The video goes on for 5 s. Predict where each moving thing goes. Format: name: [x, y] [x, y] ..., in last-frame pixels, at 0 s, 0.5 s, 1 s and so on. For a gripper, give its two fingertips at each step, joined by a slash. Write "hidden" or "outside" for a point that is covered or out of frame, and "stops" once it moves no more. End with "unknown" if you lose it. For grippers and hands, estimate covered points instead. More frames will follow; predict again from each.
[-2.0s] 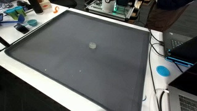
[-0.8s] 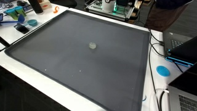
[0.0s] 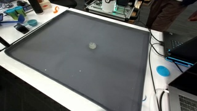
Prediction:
white plastic scraper: hidden hidden hidden hidden hidden hidden hidden [109, 28] [110, 32] [110, 35] [108, 40]
gripper: outside outside outside outside outside outside [103, 16]/[103, 16] [108, 28]/[109, 28] [110, 33]/[111, 33] [110, 33]/[111, 34] [108, 39]/[108, 39]

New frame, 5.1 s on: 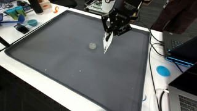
white plastic scraper: [107, 42] [101, 44] [95, 47] [89, 49] [83, 47] [78, 43] [80, 39] [82, 34] [83, 30] [85, 25] [88, 23]
gripper: [107, 41]/[107, 41] [102, 48]/[103, 48] [96, 52]/[96, 52] [89, 50]/[90, 51] [83, 48]/[84, 48] [79, 43]/[80, 43] [80, 39]/[81, 39] [82, 34]/[83, 35] [83, 30]/[84, 30] [85, 26]/[85, 26] [89, 24]/[89, 24]

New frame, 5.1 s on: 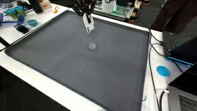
white plastic scraper: [89, 23] [93, 23] [96, 23] [97, 22] [97, 19] [98, 15] [99, 12] [100, 11] [101, 11] [101, 13] [100, 20]
gripper: [89, 24]/[90, 24] [93, 24]/[94, 24] [97, 24]/[98, 24] [97, 23]/[98, 23] [97, 20]/[97, 20] [98, 15]/[99, 15] [98, 12]/[99, 12] [100, 10]/[100, 10] [100, 10]/[101, 10] [100, 10]/[101, 10] [99, 20]/[100, 20]

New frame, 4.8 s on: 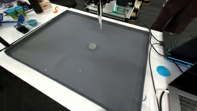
white plastic scraper: [100, 15] [99, 26] [98, 34] [97, 39] [96, 43] [95, 46] [95, 48] [95, 47] [94, 46] [93, 44] [93, 42]
gripper: [99, 15]/[100, 15] [99, 28]/[100, 28] [97, 36]/[97, 36] [96, 40]/[96, 40] [94, 44]/[95, 44] [95, 47]/[96, 46] [94, 48]/[95, 47] [94, 47]/[94, 47] [93, 45]/[94, 45] [92, 44]/[93, 44] [92, 42]/[92, 42]

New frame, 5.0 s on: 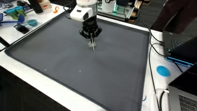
translucent slime blob: [92, 44] [91, 44] [91, 44] [91, 43] [91, 43] [91, 43] [91, 43] [89, 43] stops
white plastic scraper: [93, 42] [92, 41] [91, 39] [90, 38] [90, 38] [90, 38] [89, 38] [87, 38] [86, 37] [86, 34] [87, 30]
gripper: [92, 42]/[92, 42] [91, 41]/[92, 41] [90, 39]/[91, 39] [89, 38]/[90, 38] [89, 38]/[90, 38] [89, 38]/[89, 38] [88, 38]/[89, 38] [87, 38]/[87, 38] [85, 37]/[85, 37] [84, 35]/[84, 35] [86, 32]/[87, 32]

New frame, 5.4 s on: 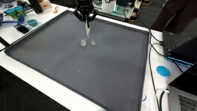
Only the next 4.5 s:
white plastic scraper: [87, 28] [92, 27] [97, 25] [98, 26] [98, 26] [101, 23] [105, 28] [105, 33] [106, 38] [105, 42]
gripper: [87, 28]/[88, 28] [92, 26]/[92, 26] [97, 26]/[98, 26] [98, 28]/[99, 28] [98, 27]/[99, 27] [101, 24]/[102, 24] [103, 28]/[104, 28] [107, 31]/[107, 31] [106, 36]/[106, 36] [104, 41]/[105, 41]

